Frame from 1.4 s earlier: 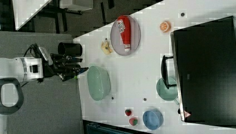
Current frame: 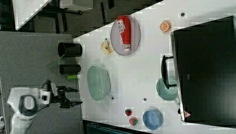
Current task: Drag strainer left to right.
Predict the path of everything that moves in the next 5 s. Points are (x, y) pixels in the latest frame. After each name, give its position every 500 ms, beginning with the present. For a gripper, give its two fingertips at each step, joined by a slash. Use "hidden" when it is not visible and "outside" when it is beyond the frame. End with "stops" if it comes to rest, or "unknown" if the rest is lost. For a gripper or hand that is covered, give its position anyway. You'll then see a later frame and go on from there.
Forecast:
green oval strainer: (98, 83) (99, 84) (99, 84) (99, 84) (101, 84) (104, 83) (113, 81) (122, 79) (131, 78) (139, 78) (140, 78)
black robot gripper: (79, 91)/(82, 103) (88, 88)/(91, 100) (98, 85)/(100, 98) (107, 82)/(108, 96) (105, 78)/(107, 93) (107, 75)/(108, 90) (117, 72)/(118, 89) (128, 69)/(128, 87) (137, 68)/(137, 87) (146, 67)/(147, 86) (126, 70)/(129, 89)

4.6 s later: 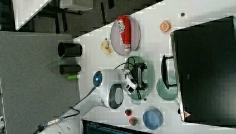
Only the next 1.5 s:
black robot gripper: (147, 67)/(147, 86) (124, 71)/(127, 89) (100, 75)/(106, 93) (87, 78)/(95, 95)

